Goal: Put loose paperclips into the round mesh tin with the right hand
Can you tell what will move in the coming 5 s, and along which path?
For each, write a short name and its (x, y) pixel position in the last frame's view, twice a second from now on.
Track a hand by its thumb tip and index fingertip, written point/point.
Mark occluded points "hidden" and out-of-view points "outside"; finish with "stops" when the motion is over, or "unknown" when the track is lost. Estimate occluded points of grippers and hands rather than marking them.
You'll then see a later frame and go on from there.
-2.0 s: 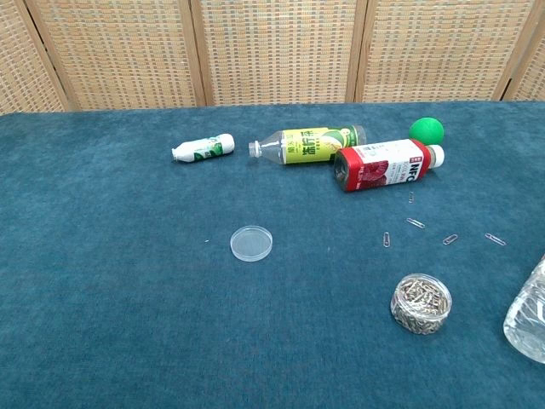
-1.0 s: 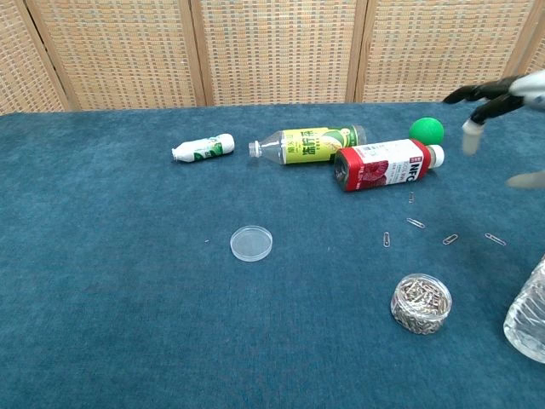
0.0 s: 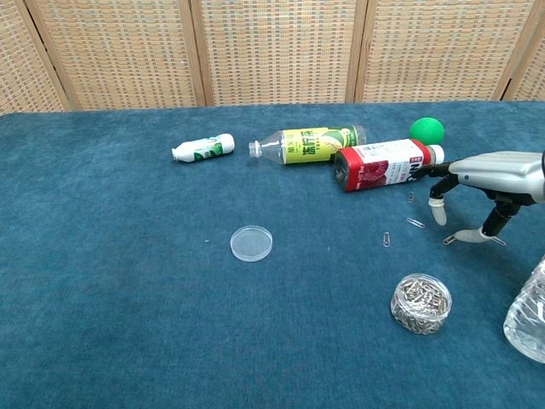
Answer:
silver paperclip: (450, 239) (450, 239) (450, 239) (450, 239) (449, 239) (444, 227) (429, 225) (410, 248) (417, 281) (426, 291) (425, 296)
right robot hand: (456, 235)/(443, 224) (450, 243)/(439, 233) (451, 245)/(440, 236) (454, 244)/(446, 238) (451, 242)/(445, 236) (445, 230)/(443, 224) (428, 228)/(431, 223) (409, 251)/(412, 245) (414, 283)/(417, 277) (424, 294)/(426, 288) (433, 295)/(428, 283)

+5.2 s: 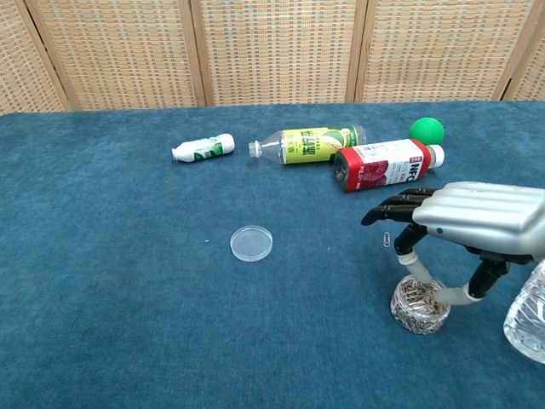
right robot hand: (435, 296)/(427, 281) (422, 237)/(417, 224) (399, 235)/(391, 223) (389, 235)/(384, 232) (383, 222)/(382, 230) (377, 217)/(377, 229) (384, 222)/(385, 234) (403, 226)/(402, 235) (405, 233)/(399, 226) (393, 240)/(387, 231) (392, 244)/(387, 236)

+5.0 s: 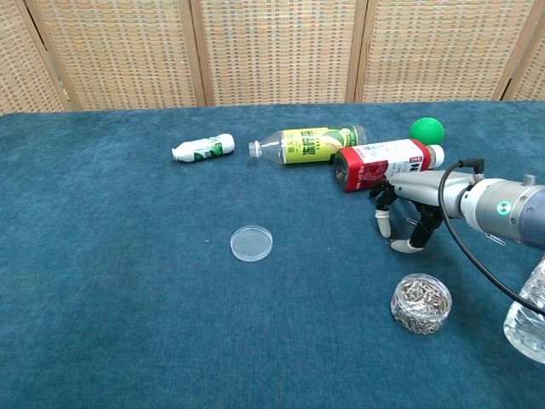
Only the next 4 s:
silver paperclip: (396, 242) (396, 242) (397, 241) (400, 238) (414, 253) (430, 283) (429, 291) (426, 295) (424, 297)
right robot hand: (392, 245)/(387, 236) (392, 246)/(388, 239) (392, 245)/(395, 240) (395, 241)/(397, 236) (408, 257)/(412, 252) (425, 288)/(429, 281) (425, 295)/(427, 289) (426, 292)/(419, 284) (454, 258)/(432, 239)

